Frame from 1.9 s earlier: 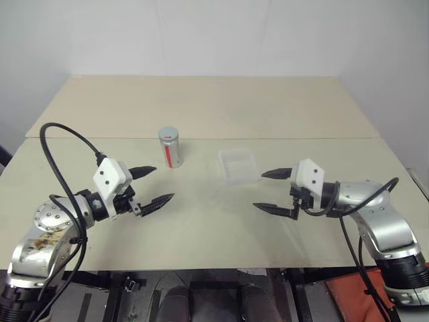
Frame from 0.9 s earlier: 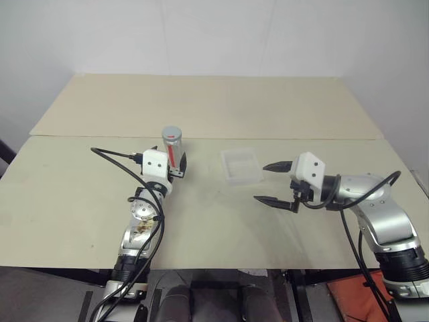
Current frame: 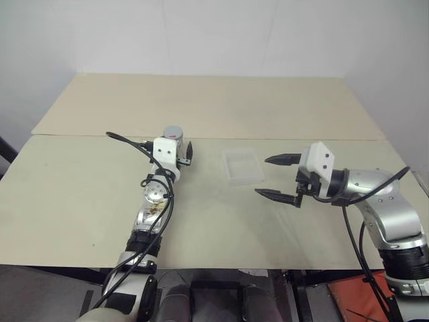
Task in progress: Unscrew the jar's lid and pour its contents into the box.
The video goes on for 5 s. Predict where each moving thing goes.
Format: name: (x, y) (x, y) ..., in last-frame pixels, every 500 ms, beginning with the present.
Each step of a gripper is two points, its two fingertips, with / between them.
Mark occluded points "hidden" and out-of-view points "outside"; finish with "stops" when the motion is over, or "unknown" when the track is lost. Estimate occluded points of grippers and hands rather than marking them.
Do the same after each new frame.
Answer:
silver jar with red stripe: (172, 150) (175, 148) (178, 146) (187, 166) (207, 176) (211, 178) (212, 190) (206, 193) (198, 186) (198, 183) (199, 182)
gray lid with red arrow: (170, 134) (173, 132) (176, 131) (186, 148) (207, 158) (211, 161) (212, 175) (206, 178) (197, 170) (198, 167) (198, 166)
left gripper: (163, 137)/(190, 141) (166, 136)/(189, 140) (168, 135)/(186, 138) (187, 152)/(198, 163) (209, 162)/(216, 178) (212, 164)/(220, 181) (214, 174)/(222, 195) (209, 177)/(218, 198) (200, 170)/(210, 188) (200, 168)/(208, 185) (200, 168)/(210, 184)
right gripper: (265, 160)/(254, 190) (265, 162)/(255, 191) (265, 164)/(255, 193) (242, 148)/(231, 178) (213, 145)/(202, 173) (205, 148)/(196, 171) (201, 164)/(203, 187) (199, 167)/(205, 195) (206, 156)/(203, 190) (194, 148)/(182, 178) (201, 150)/(190, 180)

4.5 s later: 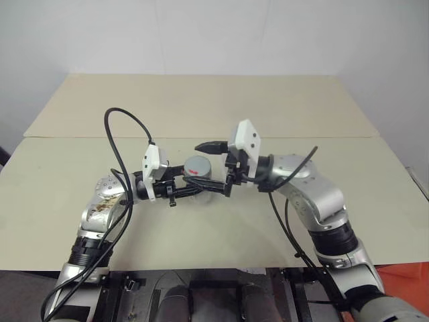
silver jar with red stripe: (198, 183) (199, 182) (198, 182) (201, 183) (203, 182) (199, 183) (198, 181) (206, 179) (206, 178) (201, 178) (203, 180)
gray lid with red arrow: (198, 167) (198, 166) (197, 166) (200, 166) (202, 166) (197, 167) (197, 164) (204, 162) (204, 162) (201, 163) (202, 164)
left gripper: (200, 168)/(208, 185) (200, 168)/(210, 184) (199, 167)/(211, 183) (202, 167)/(213, 185) (204, 167)/(213, 186) (201, 168)/(210, 185) (200, 166)/(210, 182) (207, 163)/(216, 181) (207, 163)/(216, 181) (203, 165)/(214, 181) (204, 166)/(215, 182)
right gripper: (194, 148)/(182, 178) (201, 150)/(190, 180) (214, 152)/(205, 182) (203, 150)/(194, 181) (194, 147)/(184, 177) (219, 141)/(207, 167) (230, 140)/(218, 167) (197, 138)/(186, 170) (196, 142)/(185, 170) (223, 140)/(210, 166) (234, 142)/(221, 168)

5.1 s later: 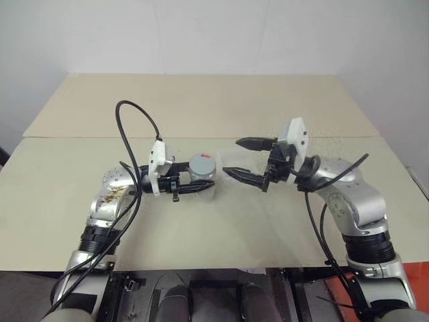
silver jar with red stripe: (203, 180) (209, 178) (206, 178) (202, 178) (202, 179) (203, 179) (205, 180) (204, 181) (200, 185) (197, 173) (196, 164)
gray lid with red arrow: (202, 164) (208, 162) (206, 161) (201, 162) (201, 163) (203, 163) (204, 163) (208, 156) (234, 133) (286, 161) (286, 171)
left gripper: (204, 166)/(215, 182) (211, 164)/(220, 182) (208, 163)/(217, 181) (204, 164)/(214, 180) (204, 165)/(214, 181) (205, 165)/(216, 181) (207, 165)/(217, 181) (206, 167)/(216, 183) (203, 173)/(212, 189) (198, 161)/(209, 177) (197, 152)/(209, 167)
right gripper: (235, 142)/(222, 168) (200, 141)/(188, 172) (204, 143)/(192, 171) (218, 143)/(206, 171) (226, 142)/(214, 168) (213, 145)/(203, 169) (201, 149)/(192, 171) (202, 142)/(193, 163) (230, 119)/(219, 138) (285, 152)/(271, 159) (284, 159)/(267, 167)

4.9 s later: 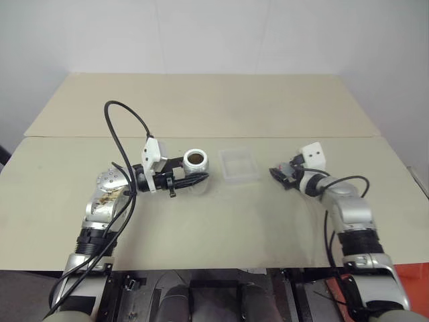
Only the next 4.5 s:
silver jar with red stripe: (196, 172) (196, 133) (228, 131) (237, 129) (204, 121) (186, 137) (187, 147) (188, 152) stops
small brown oval piece: hidden hidden (243, 155) (241, 168) (241, 172) stops
left gripper: (198, 160)/(209, 174) (194, 123)/(208, 135) (233, 129)/(242, 134) (246, 129)/(252, 132) (211, 116)/(204, 112) (180, 127)/(192, 129) (175, 139)/(197, 146) (175, 147)/(202, 156) (171, 161)/(193, 176) (164, 164)/(174, 195)
right gripper: (285, 163)/(269, 169) (279, 144)/(261, 160) (275, 148)/(260, 165) (271, 151)/(258, 169) (271, 154)/(258, 173) (272, 153)/(259, 174) (272, 153)/(259, 174) (273, 152)/(259, 174) (270, 157)/(259, 180) (269, 158)/(259, 182)

